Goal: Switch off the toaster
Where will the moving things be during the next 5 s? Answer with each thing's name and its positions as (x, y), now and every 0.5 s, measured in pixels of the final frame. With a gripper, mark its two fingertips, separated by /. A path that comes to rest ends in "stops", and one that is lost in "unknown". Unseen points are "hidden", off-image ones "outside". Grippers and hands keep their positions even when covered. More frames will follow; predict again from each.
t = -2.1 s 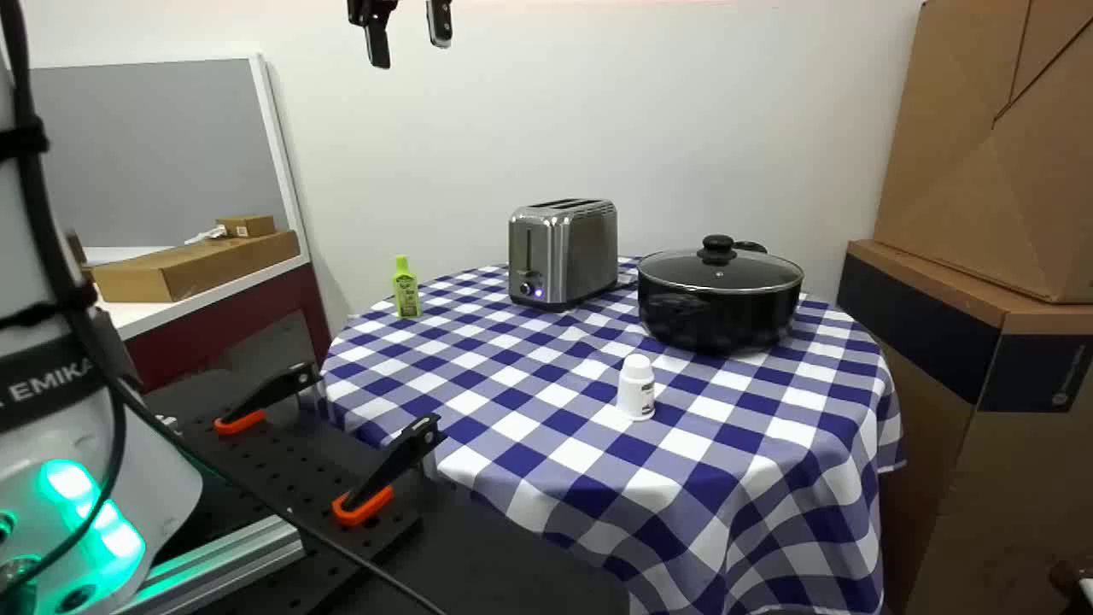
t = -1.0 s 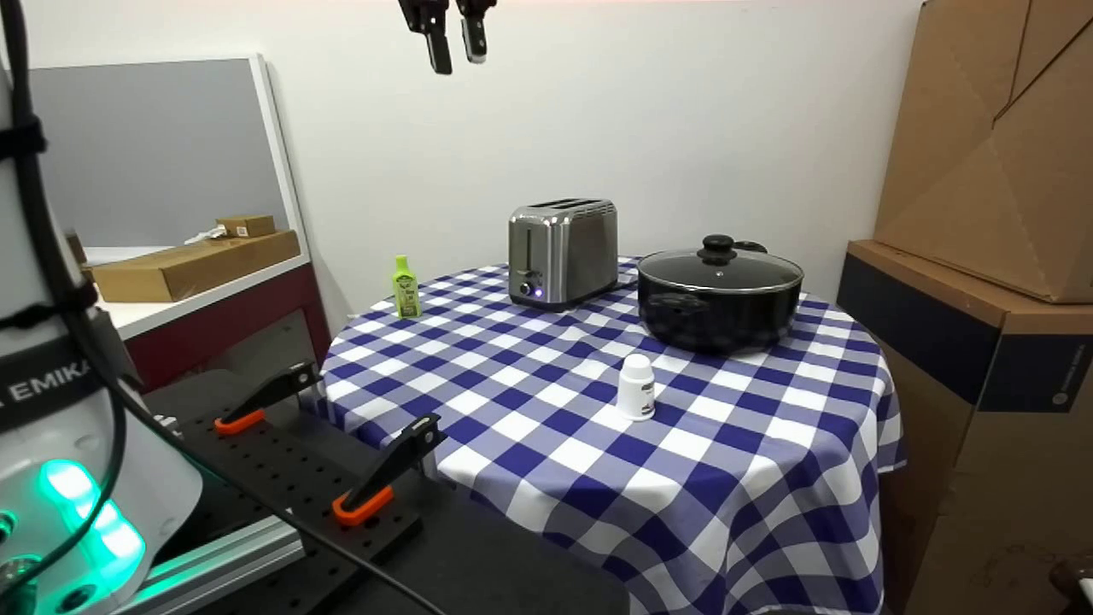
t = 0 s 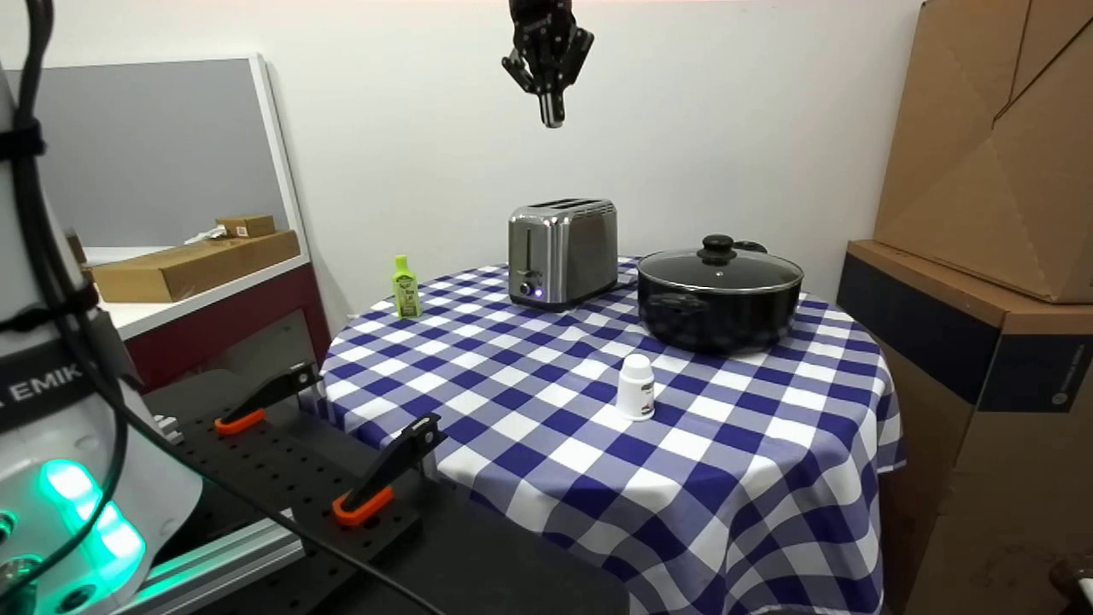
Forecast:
gripper: (559, 129)/(558, 129) (556, 166)/(555, 167) (556, 205)/(555, 205) (561, 237)/(560, 237) (551, 255)/(550, 255) (538, 279)/(538, 279) (532, 291)/(532, 291) (534, 294)/(533, 294) (536, 291)/(535, 291) (536, 293)/(535, 294) (534, 300)/(534, 300)

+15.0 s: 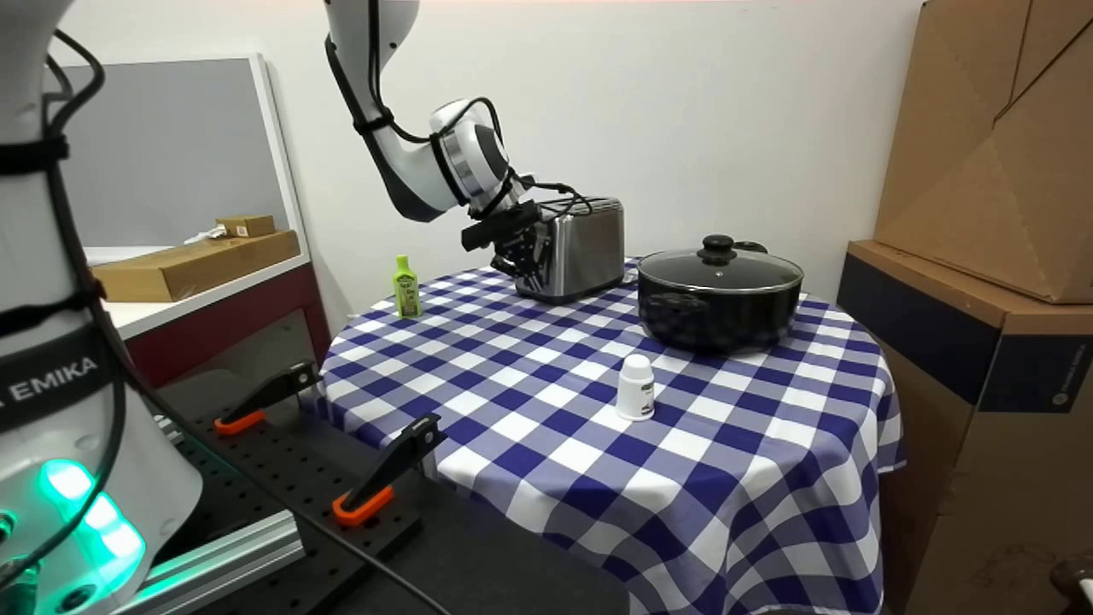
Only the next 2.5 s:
gripper: (540, 288)/(539, 288) (537, 292)/(536, 293) (546, 264)/(546, 264) (535, 196)/(534, 196) (488, 127)/(488, 127) (464, 101)/(463, 101)

